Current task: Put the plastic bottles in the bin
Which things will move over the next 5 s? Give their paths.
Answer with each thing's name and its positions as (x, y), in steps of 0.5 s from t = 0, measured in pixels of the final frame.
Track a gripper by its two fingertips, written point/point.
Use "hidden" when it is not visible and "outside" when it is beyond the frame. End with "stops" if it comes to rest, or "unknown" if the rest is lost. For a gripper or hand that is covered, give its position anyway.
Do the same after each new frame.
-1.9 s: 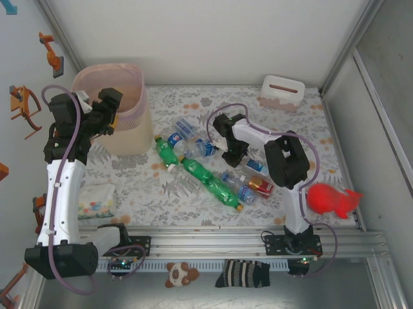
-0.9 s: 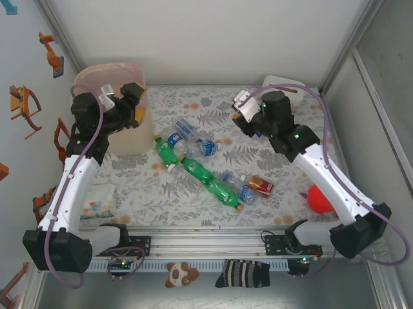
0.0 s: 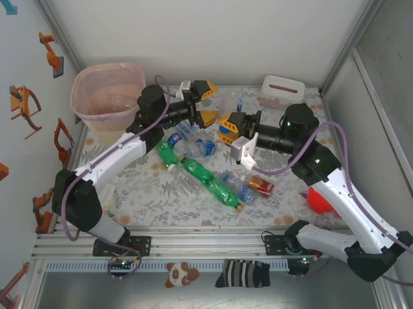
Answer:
clear bottle with blue cap and blue-white label: (230, 110) (231, 114) (232, 116) (234, 116) (228, 113) (197, 99) (153, 86) (112, 76) (108, 85) (109, 96) (111, 107)
robot's left gripper: (218, 112)/(218, 93) (236, 115)/(234, 99) (237, 124)/(237, 110) (237, 123)/(236, 113) (232, 119)/(231, 109) (199, 103)/(199, 94) (155, 92)/(158, 84) (105, 80)/(108, 69) (112, 94)/(112, 83) (111, 108)/(110, 97) (117, 115)/(116, 98)
robot's right gripper: (218, 131)/(219, 123) (220, 141)/(220, 134) (226, 147)/(225, 140) (227, 148)/(227, 141) (231, 152)/(230, 141) (238, 140)/(246, 119) (246, 125)/(261, 113) (248, 123)/(264, 114) (248, 125)/(264, 117) (250, 127)/(267, 120) (250, 128)/(267, 121)

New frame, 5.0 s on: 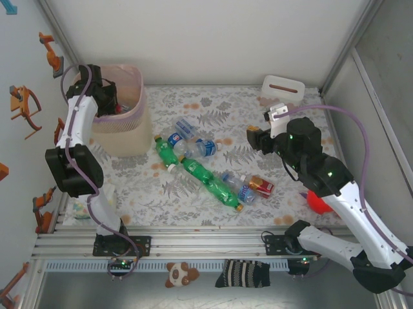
clear bottle with white cap and dark blue label: (202, 149) (202, 149) (202, 149) (202, 149) (202, 149) (200, 150) (209, 141) (220, 130) (223, 124) (225, 118) (224, 119)
robot's left gripper: (117, 115)/(115, 97) (111, 105)/(108, 84) (106, 94)/(107, 72) (108, 95)/(115, 80) (111, 116)/(121, 101) (112, 118)/(122, 104) (116, 118)/(125, 104) (134, 109)/(143, 101) (172, 106)/(179, 112) (203, 118)/(204, 136) (219, 125)/(215, 147)
robot's right gripper: (250, 128)/(267, 121) (247, 131)/(266, 125) (237, 129)/(254, 131) (222, 133)/(233, 145) (204, 138)/(212, 155) (199, 143)/(203, 158) (202, 142)/(206, 155) (216, 119)/(225, 128) (217, 115)/(228, 113) (214, 123)/(220, 112) (213, 128)/(215, 115)

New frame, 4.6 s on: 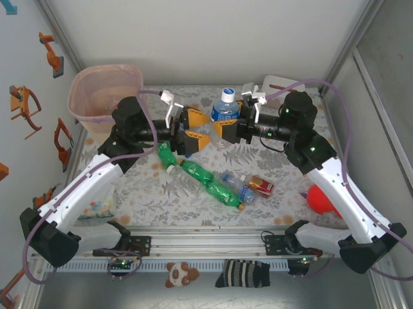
clear bottle with white cap and dark blue label: (225, 119) (223, 119) (222, 120) (223, 121) (219, 118) (176, 103) (133, 88) (99, 77) (106, 84) (113, 91) (119, 96)
robot's left gripper: (208, 121)/(208, 141) (220, 125)/(216, 147) (225, 130)/(221, 148) (225, 132)/(222, 147) (221, 128)/(219, 143) (185, 94)/(194, 102) (130, 78)/(142, 74) (102, 80)/(109, 67) (116, 95)/(117, 82) (123, 99)/(122, 82) (120, 95)/(120, 75)
robot's right gripper: (214, 124)/(219, 112) (213, 128)/(215, 115) (212, 128)/(214, 115) (213, 131)/(216, 114) (223, 138)/(229, 117) (230, 135)/(240, 115) stops

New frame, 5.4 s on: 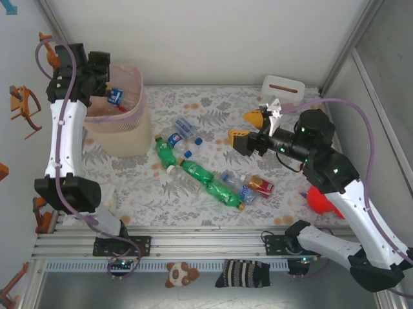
clear Ganten water bottle with light blue cap: (239, 189) (239, 189) (239, 189) (239, 189) (239, 189) (239, 189) (240, 187) (241, 177) (236, 167) (230, 163) (229, 161)
robot's left gripper: (109, 83)/(110, 60) (116, 93)/(123, 76) (136, 110)/(146, 101) (140, 124)/(150, 117) (141, 132)/(151, 126) (140, 134)/(150, 128) (139, 135)/(150, 129) (138, 135)/(149, 130) (160, 132)/(171, 135) (193, 137)/(200, 153) (227, 148)/(228, 171)
robot's right gripper: (229, 133)/(243, 118) (233, 143)/(249, 138) (231, 165)/(242, 161) (222, 173)/(231, 167) (221, 178)/(230, 172) (222, 181)/(230, 175) (224, 180)/(229, 176) (224, 161)/(230, 157) (221, 143)/(227, 139) (217, 139)/(222, 134) (223, 137)/(226, 130)

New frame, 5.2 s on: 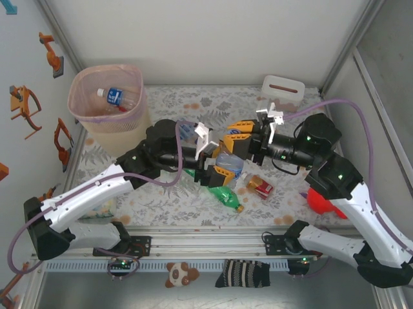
clear Ganten water bottle with light blue cap: (230, 160) (231, 160) (232, 160) (228, 155) (207, 128) (148, 87) (118, 76) (124, 84) (130, 92) (132, 98) hidden
robot's left gripper: (233, 155)/(233, 177) (234, 162)/(233, 179) (234, 164)/(233, 179) (230, 161)/(230, 175) (211, 137)/(216, 147) (152, 98)/(162, 102) (115, 86)/(126, 86) (122, 97)/(132, 97) (131, 112)/(140, 111) (134, 117)/(146, 115) (129, 110)/(144, 108)
robot's right gripper: (225, 137)/(228, 130) (230, 137)/(233, 130) (230, 138)/(233, 130) (233, 140)/(241, 126) (247, 140)/(257, 127) (245, 140)/(255, 128) (243, 140)/(254, 128) (241, 139)/(253, 127) (240, 139)/(252, 128) stops

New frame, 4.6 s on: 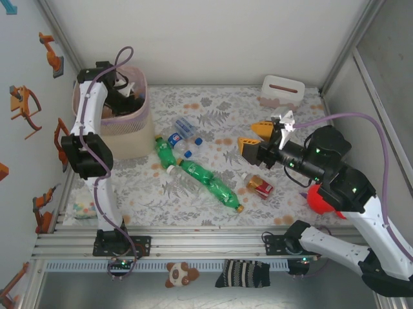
bottle with red and gold label: (259, 185) (259, 185) (259, 185) (259, 185) (259, 185) (259, 185) (259, 185) (259, 185) (259, 185) (257, 180) (246, 164)
robot's left gripper: (134, 117)/(147, 115) (127, 107)/(143, 106) (122, 98)/(139, 97) (123, 100)/(140, 100) (135, 122)/(148, 124) (135, 129)/(148, 131) (136, 131)/(148, 134) (137, 131)/(149, 134) (138, 131)/(150, 133) (139, 131)/(151, 133) (153, 131)/(163, 137)
robot's right gripper: (239, 140)/(251, 128) (237, 140)/(250, 129) (240, 142)/(256, 133) (238, 162)/(251, 153) (240, 175)/(250, 164) (238, 179)/(246, 170) (239, 181)/(245, 173) (239, 181)/(245, 174) (241, 180)/(246, 174) (241, 172)/(245, 168) (232, 149)/(237, 145)

